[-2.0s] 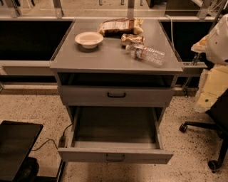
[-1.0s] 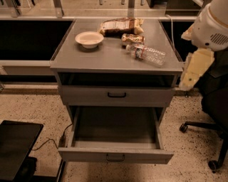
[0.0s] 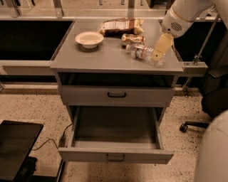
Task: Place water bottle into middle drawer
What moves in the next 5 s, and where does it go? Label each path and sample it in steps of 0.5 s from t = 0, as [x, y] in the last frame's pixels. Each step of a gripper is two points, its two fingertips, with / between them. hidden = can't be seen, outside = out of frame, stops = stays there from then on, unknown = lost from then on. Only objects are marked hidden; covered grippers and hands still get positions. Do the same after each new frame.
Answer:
clear plastic water bottle: [147, 54] [147, 54] [147, 54] [147, 54] [147, 54] [147, 54] [147, 54] [144, 56] [143, 55] [149, 51] [154, 50]
robot gripper with yellow fingers: [152, 63]/[161, 30] [147, 63]/[156, 34] [147, 61]/[156, 33] [146, 60]/[155, 34] [144, 64]/[152, 38] [143, 66]/[151, 42] [141, 66]/[150, 43] [142, 65]/[147, 49] [142, 63]/[146, 50] [149, 59]/[153, 46] [153, 59]/[158, 45]

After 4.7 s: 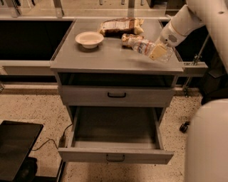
clear plastic water bottle: [151, 49] [155, 50] [159, 50] [163, 57] [167, 77] [167, 90] [166, 103] [162, 114] [144, 126] [138, 126] [132, 125]
robot gripper with yellow fingers: [151, 58]/[155, 45] [155, 60]/[160, 45] [158, 61]/[164, 45] [162, 69]/[168, 52] [166, 90]/[172, 73] [165, 102]/[171, 86] [165, 113]/[171, 98] [160, 124]/[166, 110] [142, 134]/[147, 122] [137, 133]/[142, 122] [132, 132]/[136, 122]

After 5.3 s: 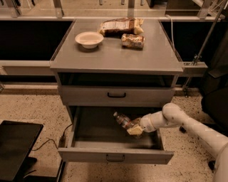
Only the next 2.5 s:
clear plastic water bottle: [129, 124] [128, 125] [125, 129] [122, 131] [121, 132] [121, 134]
robot gripper with yellow fingers: [128, 132]/[133, 122] [128, 133]/[132, 122] [125, 136]/[129, 126] [122, 139]/[126, 128] [121, 140]/[126, 129] [121, 141]/[125, 129]

